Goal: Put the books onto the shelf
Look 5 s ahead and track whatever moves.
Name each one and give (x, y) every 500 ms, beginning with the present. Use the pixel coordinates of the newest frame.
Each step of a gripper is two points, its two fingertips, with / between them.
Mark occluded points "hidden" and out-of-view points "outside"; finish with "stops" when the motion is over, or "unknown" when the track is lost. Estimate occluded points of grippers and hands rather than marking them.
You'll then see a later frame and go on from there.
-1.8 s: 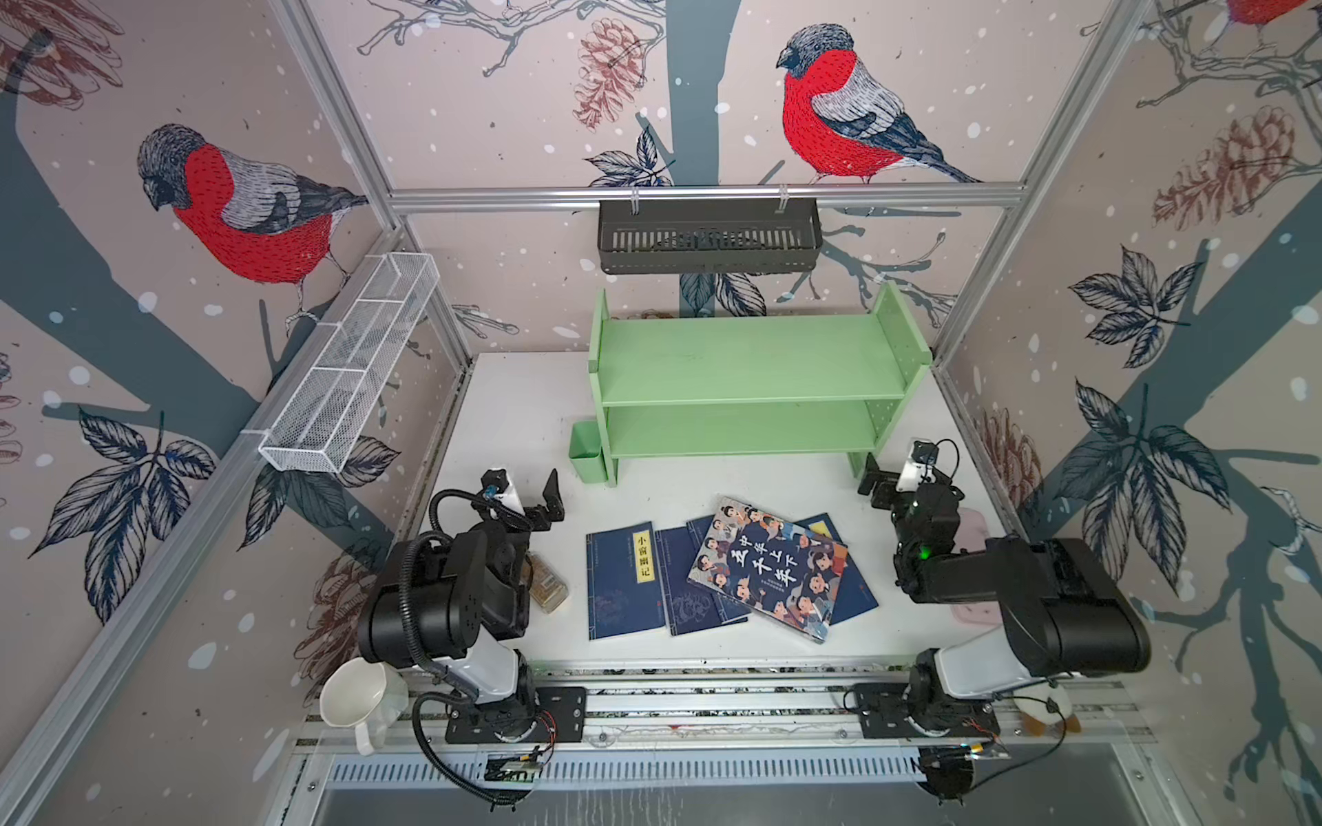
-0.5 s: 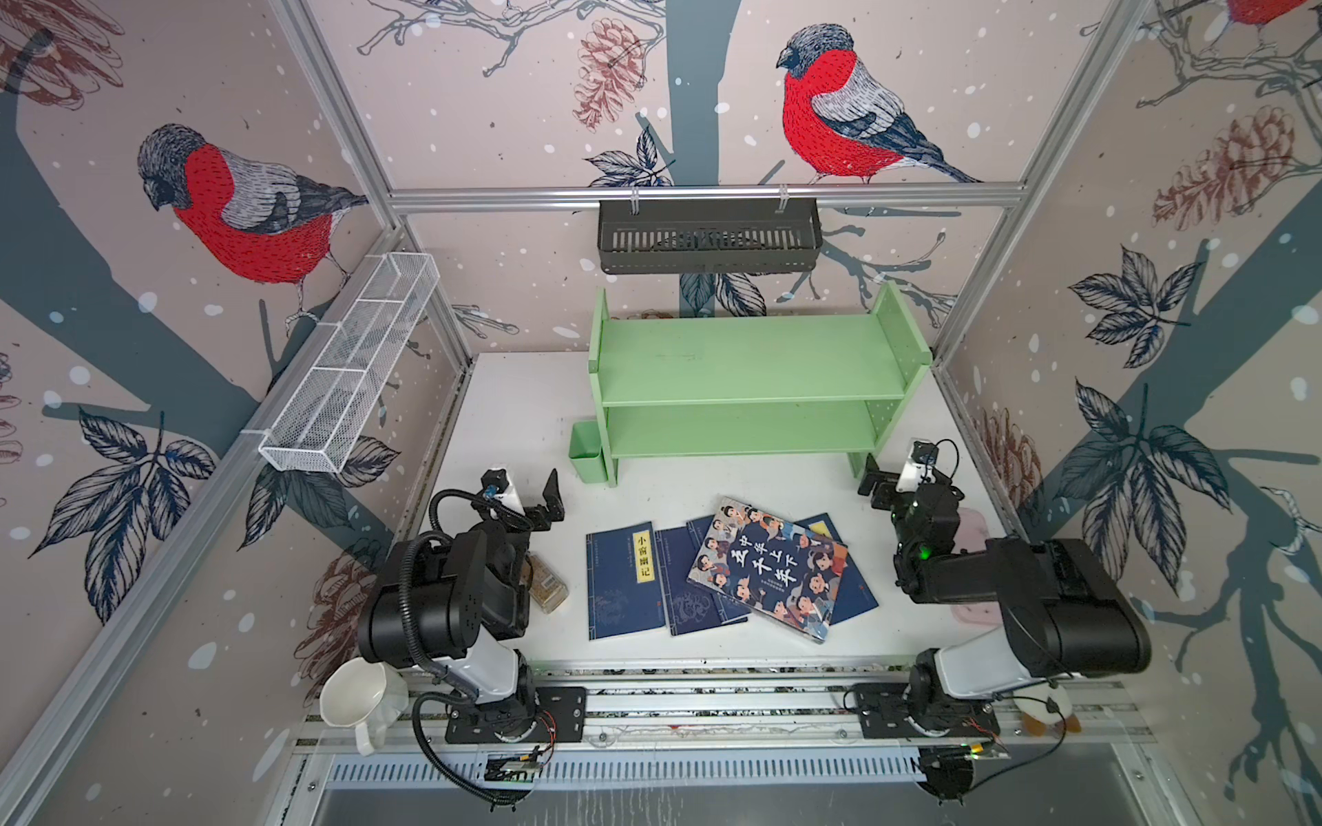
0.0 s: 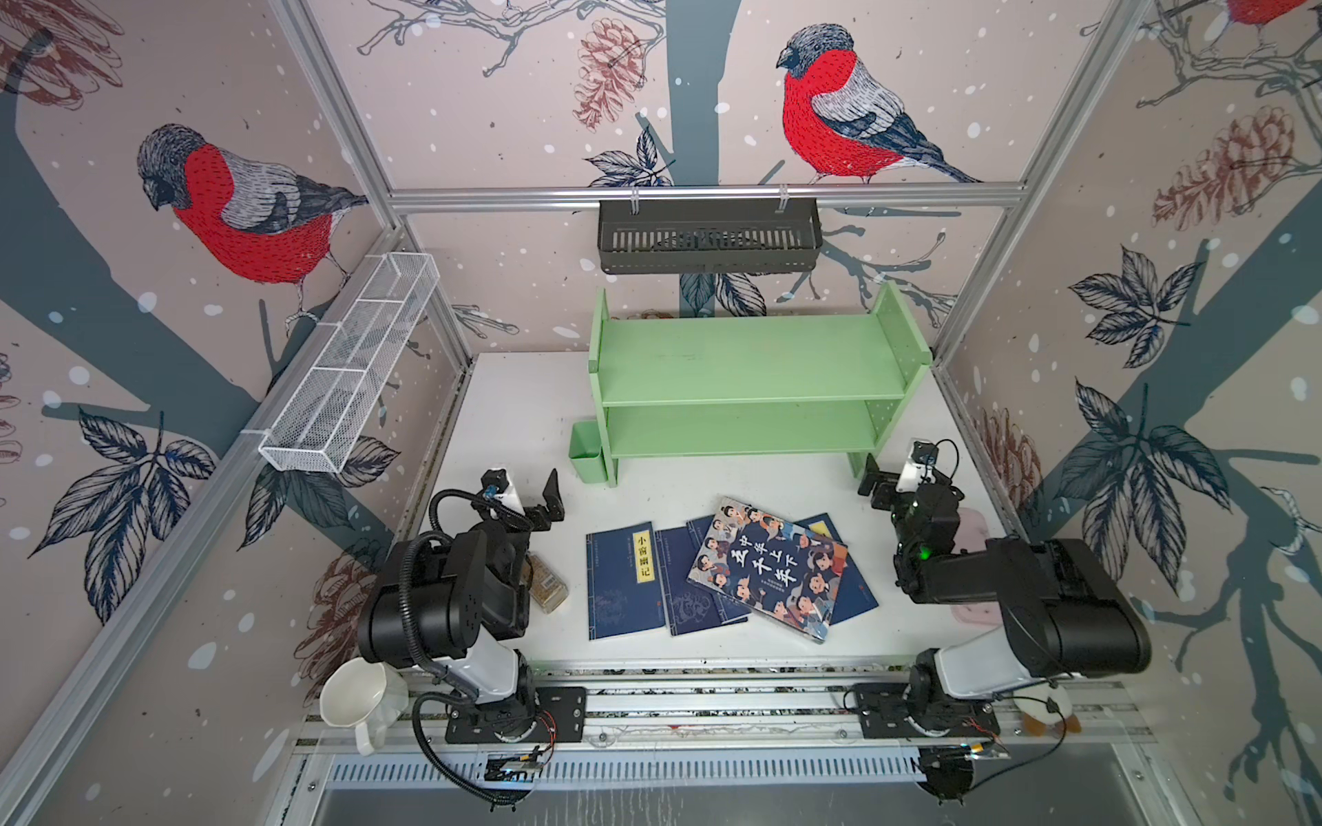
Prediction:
robot's left gripper: (504, 475)/(554, 472) (504, 475)/(554, 472) (504, 475)/(554, 472) (506, 471)/(555, 470) (520, 461)/(568, 465) (522, 441)/(571, 449) (527, 437)/(576, 450) (539, 440)/(583, 443) (586, 494)/(609, 479) (608, 510)/(631, 499) (630, 521)/(654, 514)
robot's right gripper: (870, 458)/(922, 465) (870, 457)/(922, 465) (871, 457)/(922, 465) (872, 457)/(924, 465) (882, 453)/(935, 463) (899, 451)/(956, 469) (878, 471)/(923, 491) (826, 511)/(872, 528) (816, 540)/(860, 559) (805, 550)/(846, 568) (794, 549)/(833, 563)

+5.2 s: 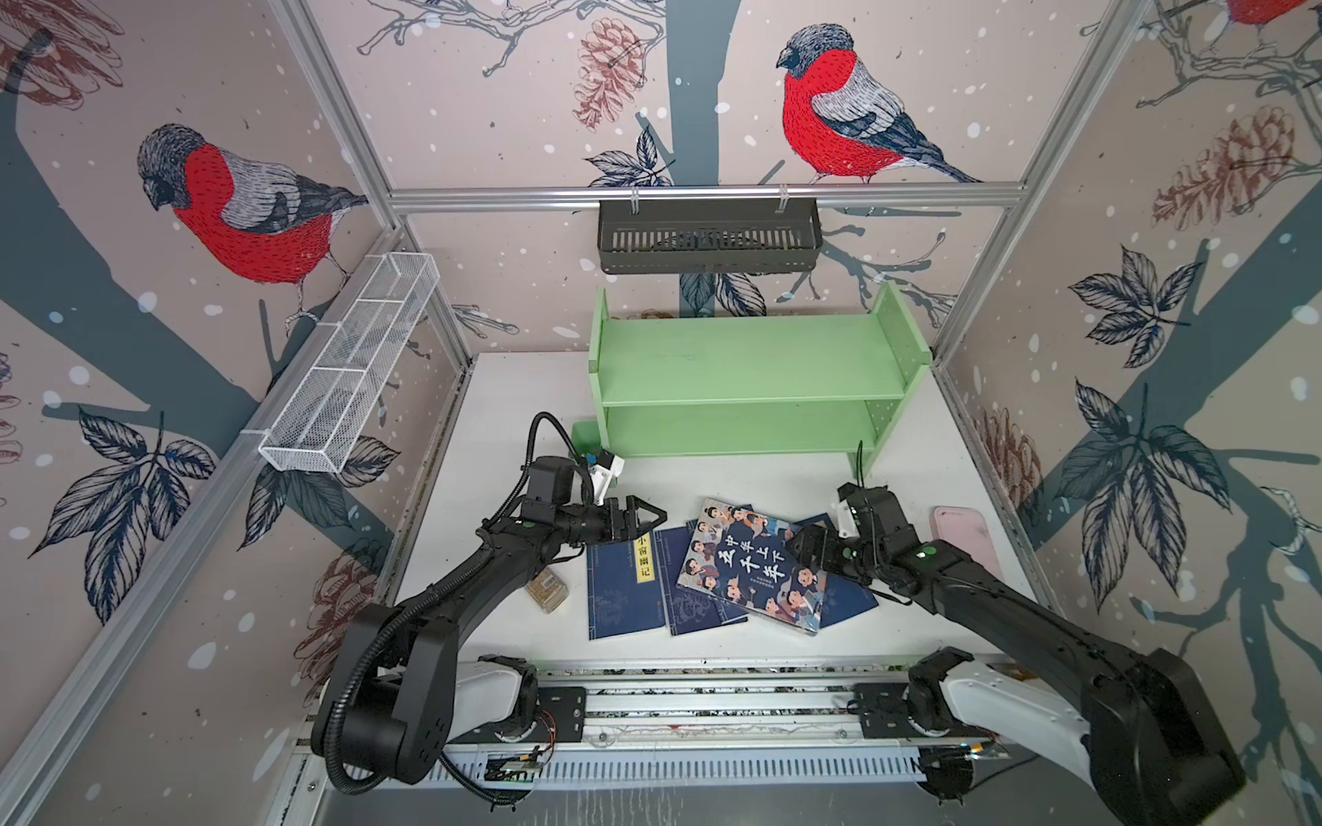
illustrated picture book: (754, 564) (750, 564) (747, 563) (743, 562) (742, 560) (741, 559) (739, 557) (736, 554) (731, 545) (731, 533) (731, 514)
robot's left gripper: (641, 522)/(666, 517) (654, 538)/(679, 532) (664, 552)/(690, 545) (670, 559)/(693, 552) (682, 564)/(702, 557) (693, 564)/(705, 555) (695, 563)/(701, 559) (691, 566)/(696, 564) (681, 553)/(685, 552) (677, 544)/(680, 542) (677, 527)/(678, 525)
robot's right gripper: (787, 547)/(826, 559) (787, 555)/(825, 566) (786, 575)/(818, 587) (782, 574)/(812, 586) (780, 571)/(808, 584) (777, 569)/(805, 581) (775, 566)/(802, 578) (781, 537)/(811, 550) (795, 520)/(816, 528) (800, 537)/(812, 544) (795, 545)/(799, 552)

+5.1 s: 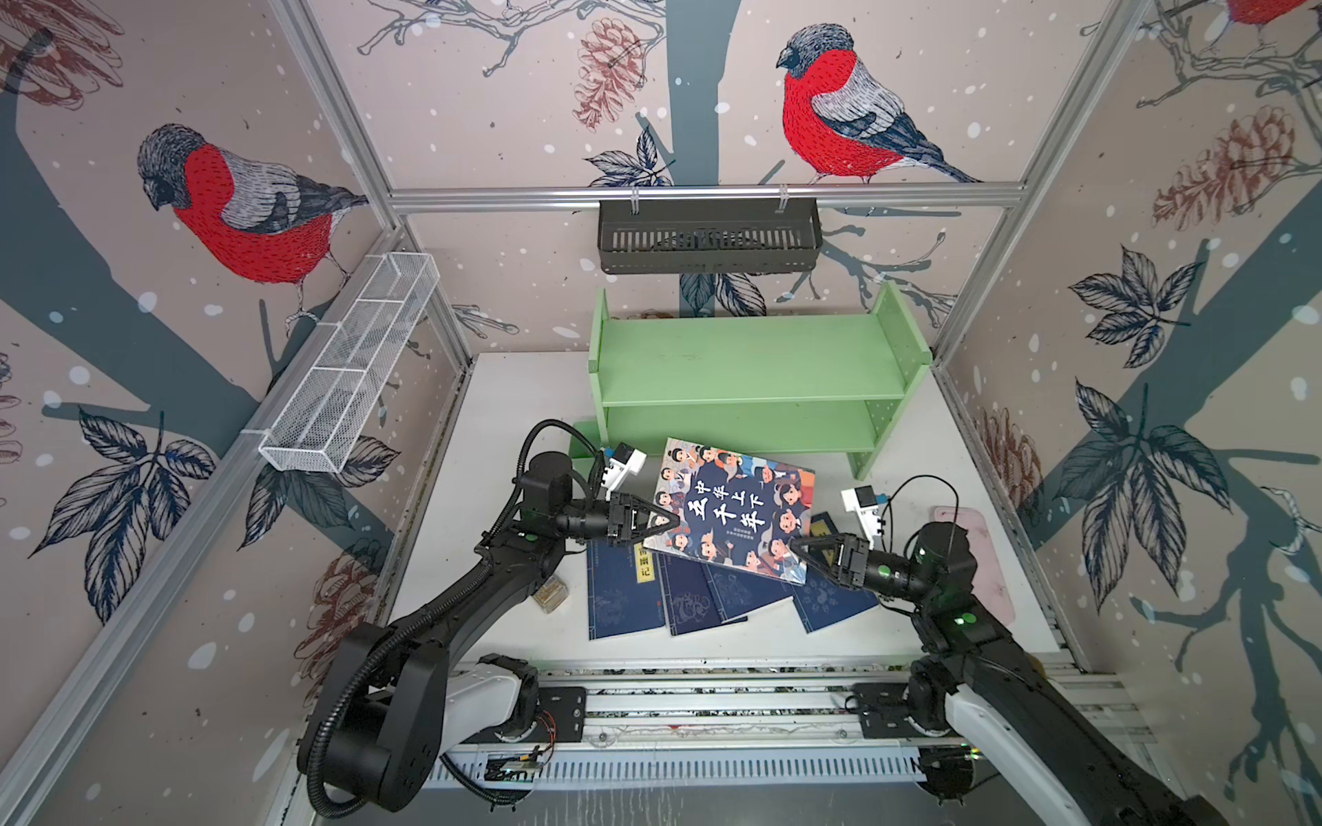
illustrated picture book: (731, 510) (729, 502) (727, 502) (724, 490) (721, 478) (720, 457) (720, 408) (718, 399) (711, 463) (703, 463) (696, 463)
robot's left gripper: (677, 524)/(679, 522) (674, 518)/(675, 515) (673, 520)/(674, 517) (670, 515)/(671, 513) (660, 509)/(663, 507) (634, 493)/(639, 497) (618, 469)/(621, 482) (613, 462)/(614, 481) (606, 445)/(606, 467) stops
robot's right gripper: (792, 544)/(794, 550) (787, 531)/(786, 537) (777, 525)/(775, 529) (774, 517)/(773, 519) (771, 502)/(770, 506) (775, 478)/(774, 482) (775, 409)/(773, 414) (777, 394)/(775, 398) (764, 469)/(763, 473) (751, 485)/(752, 490) (738, 474)/(739, 479)

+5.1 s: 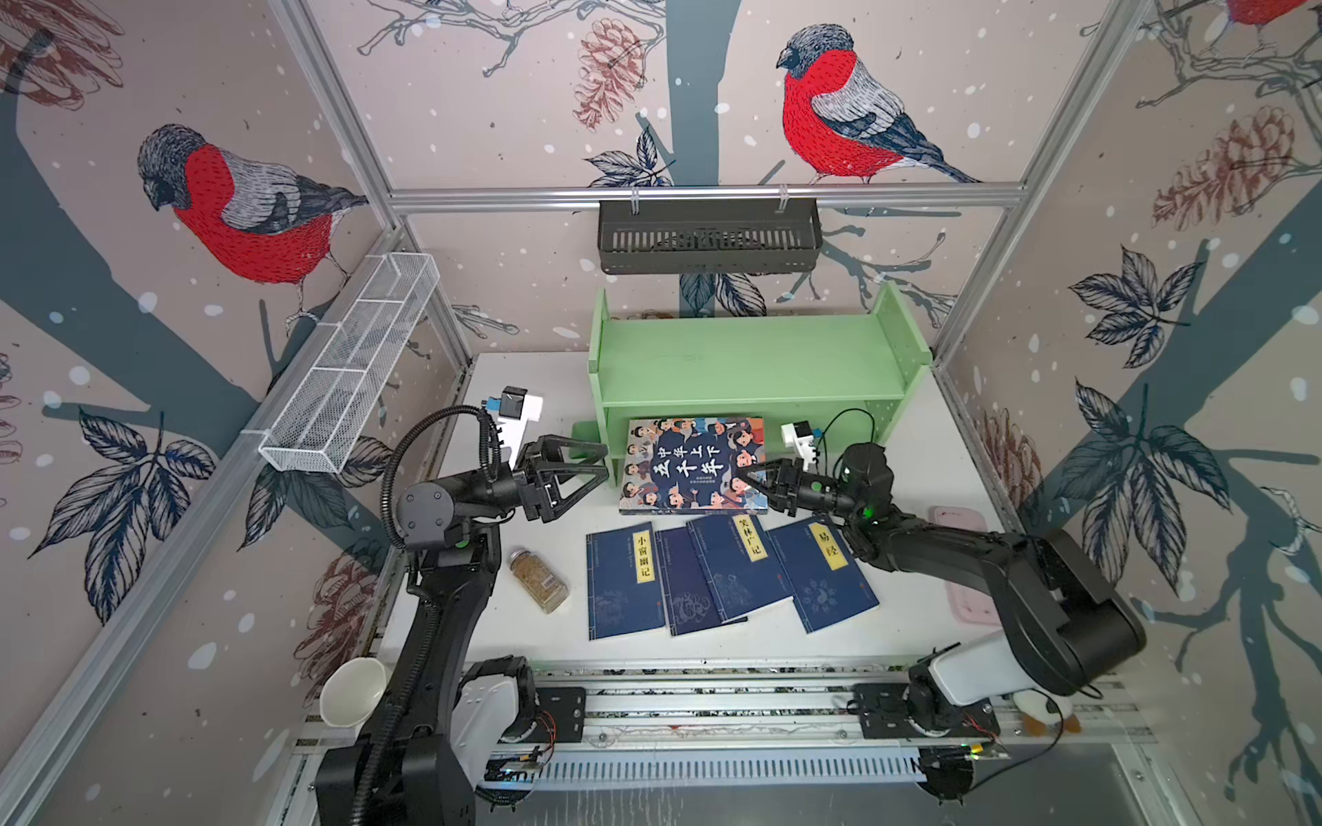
illustrated picture book: (694, 463) (691, 450) (688, 437) stops
robot's left gripper: (605, 448)/(606, 470) (604, 449)/(605, 471) (603, 450)/(605, 471) (603, 451)/(605, 473) (601, 451)/(604, 472) (599, 449)/(605, 467) (582, 441)/(603, 452) stops
robot's right gripper: (737, 472)/(738, 477) (730, 452)/(731, 457) (726, 433)/(726, 440) (726, 430)/(726, 437) (725, 423)/(728, 438) (731, 419)/(745, 440) (735, 418)/(756, 440) (747, 427)/(769, 445) (746, 438)/(755, 445) (737, 433)/(752, 443) (749, 447)/(765, 456)

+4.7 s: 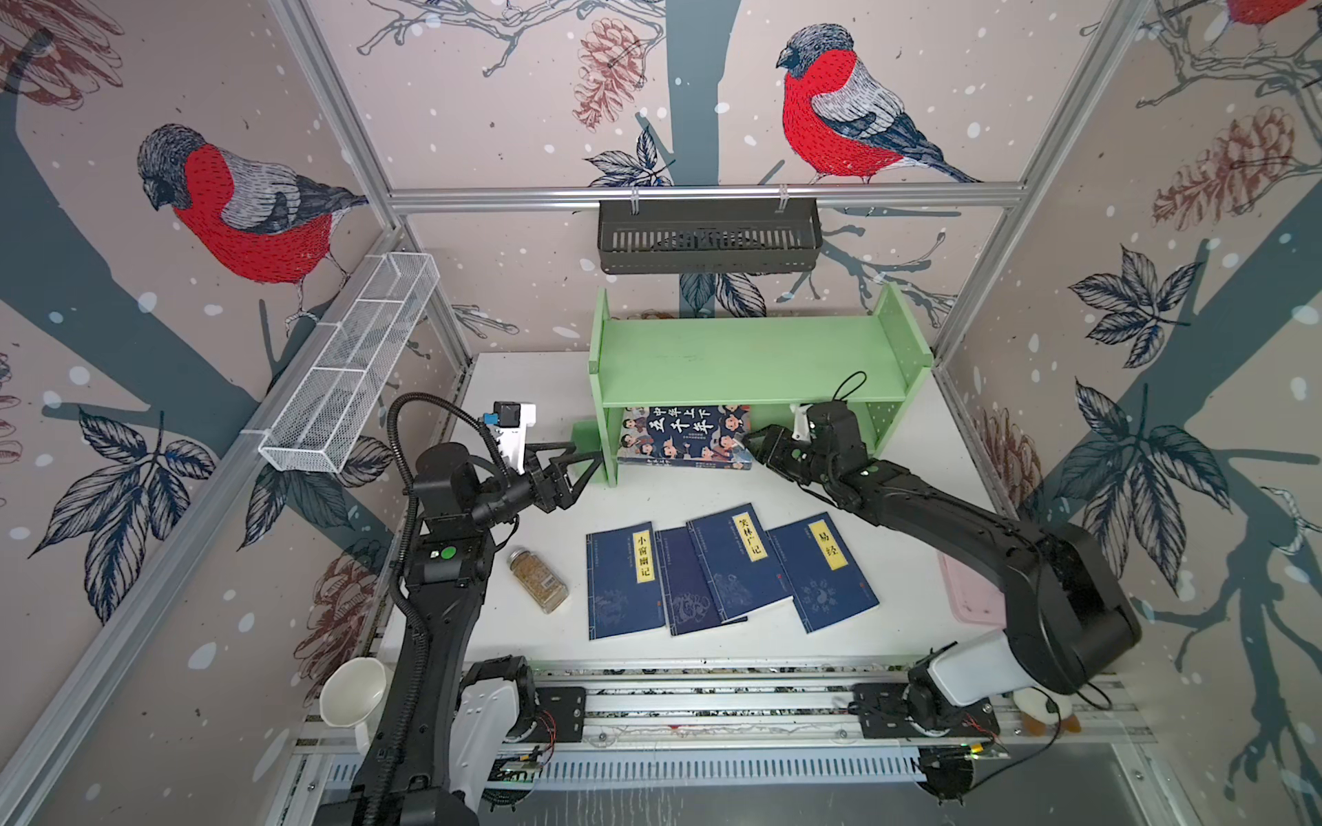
robot's left gripper: (575, 445)/(601, 455) (575, 447)/(601, 457) (576, 449)/(601, 458) (576, 449)/(601, 459) (576, 451)/(601, 460) (574, 450)/(600, 458) (574, 450)/(600, 459) (573, 450)/(599, 459) (572, 450)/(599, 458) (563, 450)/(595, 460) (556, 471)/(590, 480)
robot's right gripper: (744, 438)/(760, 449) (747, 448)/(762, 457) (744, 451)/(753, 457) (740, 448)/(744, 452) (746, 443)/(754, 451) (754, 460)/(761, 466) (743, 473)/(747, 477) (736, 466)/(739, 469) (733, 462)/(736, 465) (739, 463)/(744, 468) (756, 459)/(759, 463)

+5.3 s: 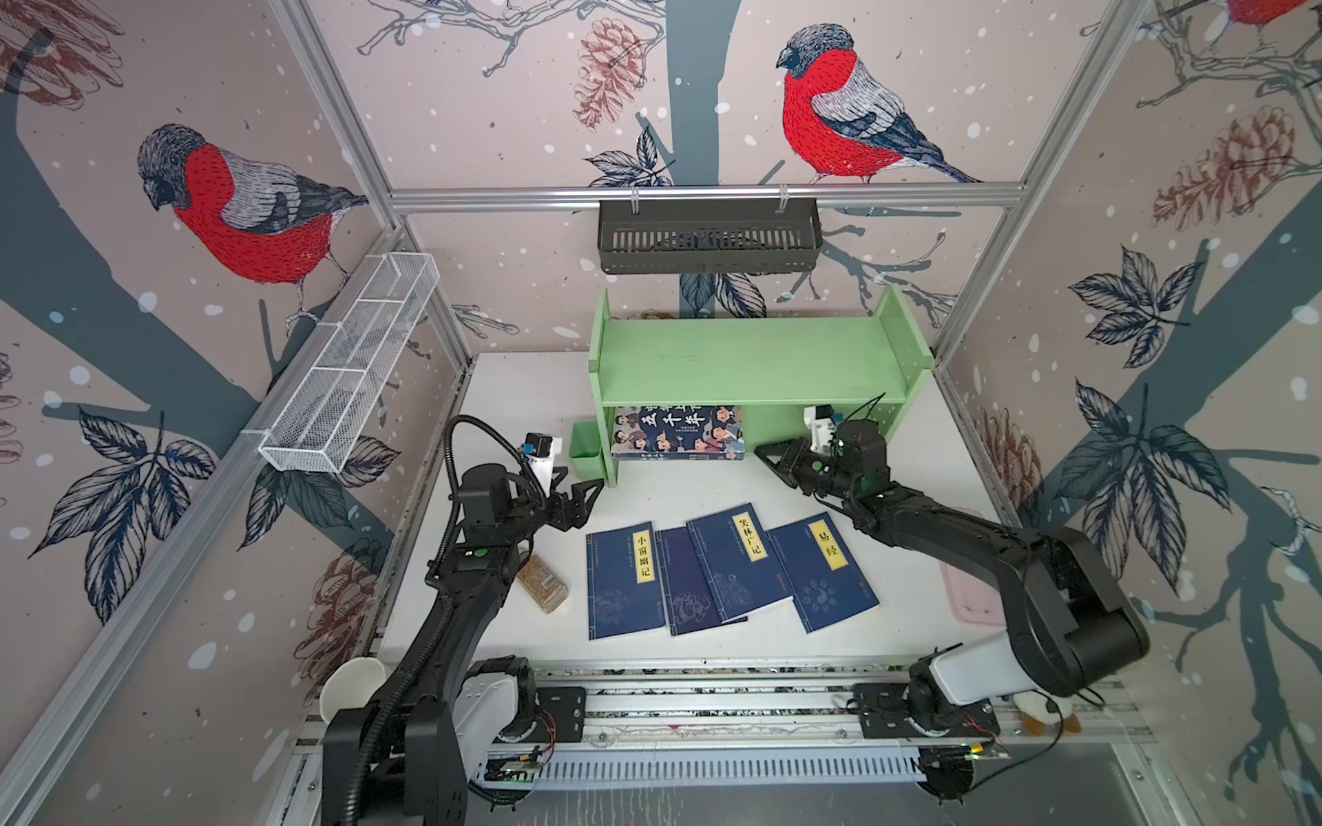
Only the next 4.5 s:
robot's left gripper: (569, 470)/(602, 482) (579, 459)/(610, 471) (588, 454)/(617, 467) (597, 453)/(620, 464) stops

